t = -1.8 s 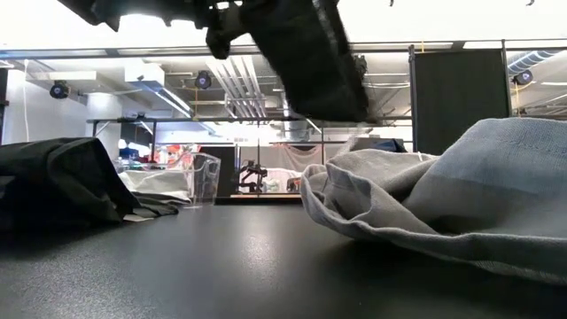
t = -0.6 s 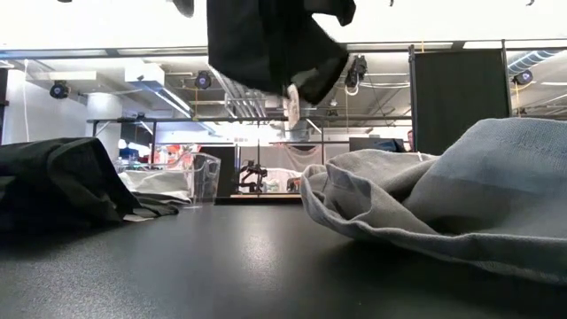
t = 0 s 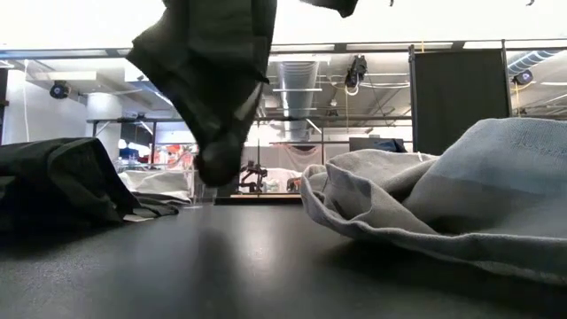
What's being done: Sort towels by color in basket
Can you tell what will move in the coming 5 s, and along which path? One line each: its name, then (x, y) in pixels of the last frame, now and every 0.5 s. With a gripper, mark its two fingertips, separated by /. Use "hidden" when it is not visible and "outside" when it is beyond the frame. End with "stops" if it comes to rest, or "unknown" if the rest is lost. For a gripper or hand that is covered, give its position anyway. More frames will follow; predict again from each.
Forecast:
black towel with white tag: (208, 71) (225, 77) (246, 76) (268, 70) (291, 64) (326, 62) (361, 63) (400, 77) (421, 103) (433, 127) (427, 133)
left gripper: outside outside outside outside (209, 3)/(206, 15) (209, 13)/(204, 26) (207, 25)/(200, 37) (202, 42)/(192, 50) (201, 46)/(190, 53) stops
right gripper: outside (248, 4)/(250, 11) outside outside outside outside outside (390, 37)/(394, 39) (405, 67)/(410, 69) (420, 98)/(425, 99) (416, 103)/(422, 104)

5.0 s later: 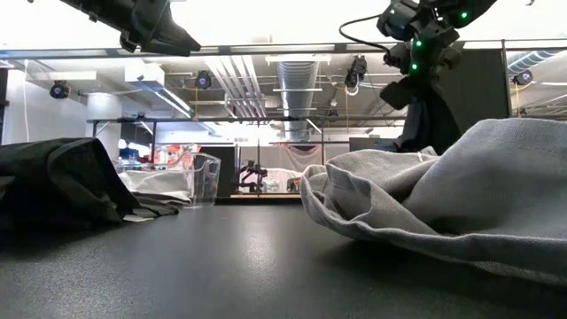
black towel with white tag: (427, 133) (421, 139) (412, 142) (409, 144) (418, 150) (427, 156) (431, 157) (429, 151) (430, 154) (432, 161) hidden
right gripper: (416, 103)/(422, 104) (402, 109)/(408, 111) (396, 114)/(402, 116) (399, 122)/(406, 123) (410, 134)/(417, 135) (420, 145)/(428, 146) (425, 146)/(434, 145) (419, 129)/(434, 126) (409, 127)/(424, 124) (400, 137)/(410, 137) (414, 158)/(423, 159)

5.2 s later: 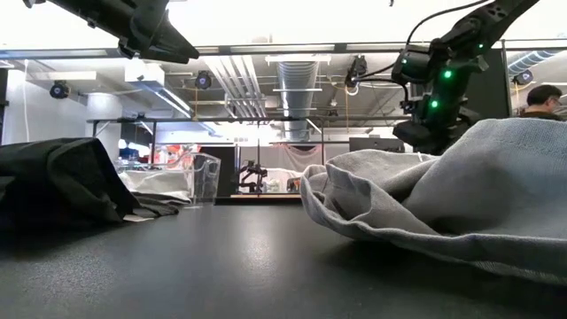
left gripper: (199, 56)/(188, 61) (199, 56)/(188, 61) (199, 56)/(188, 61) (199, 56)/(188, 61) (200, 56)/(188, 61) (200, 55)/(189, 62) (207, 72)/(195, 78) (213, 87)/(200, 97) (217, 87)/(203, 100) (221, 84)/(207, 96) (226, 81)/(212, 92)
right gripper: (419, 167)/(428, 167) (422, 172)/(430, 172) (422, 171)/(431, 172) (417, 150)/(424, 150) (414, 148)/(421, 148) (412, 158)/(420, 159) (390, 134)/(396, 135) (364, 113)/(370, 115) (359, 115)/(365, 118) (363, 123)/(368, 126) (367, 131)/(372, 134)

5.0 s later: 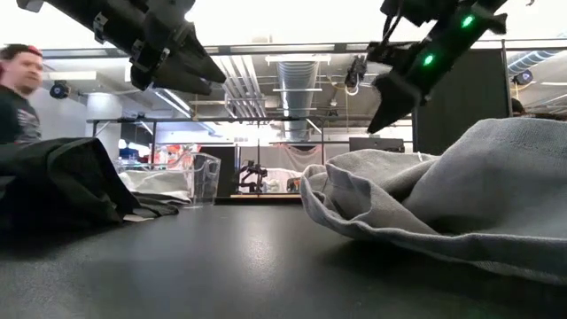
left gripper: (226, 81)/(212, 92) (222, 70)/(215, 84) (214, 65)/(209, 77) (210, 74)/(205, 82) (208, 85)/(204, 89) (210, 85)/(205, 92) (172, 108)/(167, 116) (128, 124)/(123, 129) (96, 133)/(90, 136) (136, 118)/(129, 121) (154, 101)/(150, 106)
right gripper: (367, 131)/(372, 134) (392, 136)/(398, 140) (402, 137)/(408, 141) (399, 136)/(407, 140) (396, 135)/(407, 140) (424, 138)/(436, 142) (446, 145)/(463, 149) (453, 130)/(465, 134) (448, 118)/(456, 122) (392, 157)/(410, 164) (390, 186)/(404, 191)

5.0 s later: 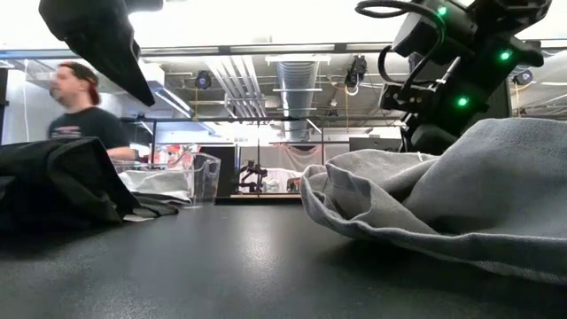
beige waffle-weave towel: hidden (370, 154) (348, 119) (323, 80) (310, 58) (310, 53) (311, 55) (318, 52) (295, 68) (217, 128) (244, 118)
left gripper: (154, 101)/(150, 106) (166, 92)/(161, 97) (196, 59)/(193, 63) (239, 31)/(236, 37) (279, 20)/(276, 29) (299, 34)/(298, 43) (307, 33)/(305, 42) (288, 24)/(286, 30) (268, 3)/(266, 8) outside outside
right gripper: (390, 186)/(404, 191) (374, 150)/(379, 154) (339, 69)/(343, 73) outside outside outside outside outside outside outside outside

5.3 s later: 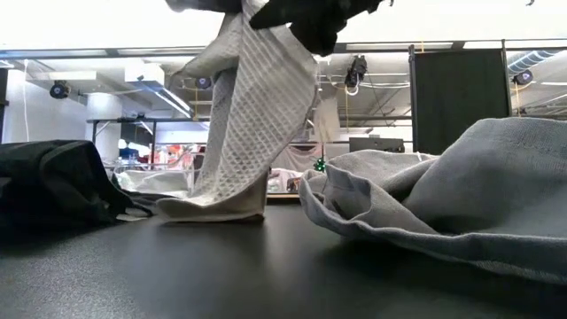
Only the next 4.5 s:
beige waffle-weave towel: (248, 115) (243, 117) (282, 99) (288, 90) (282, 97) (286, 98) (306, 89) (320, 79) stops
left gripper: (257, 2)/(255, 7) (257, 0)/(255, 4) (246, 14)/(244, 20) (276, 9)/(273, 20) (281, 10)/(276, 30) (281, 2)/(275, 23) outside outside (289, 4)/(283, 13) (294, 11)/(282, 27)
right gripper: (250, 24)/(270, 40) (249, 81)/(257, 83) (295, 21)/(299, 27) (281, 12)/(284, 18) (279, 6)/(282, 11) (285, 5)/(287, 10) (292, 5)/(294, 11) outside outside outside

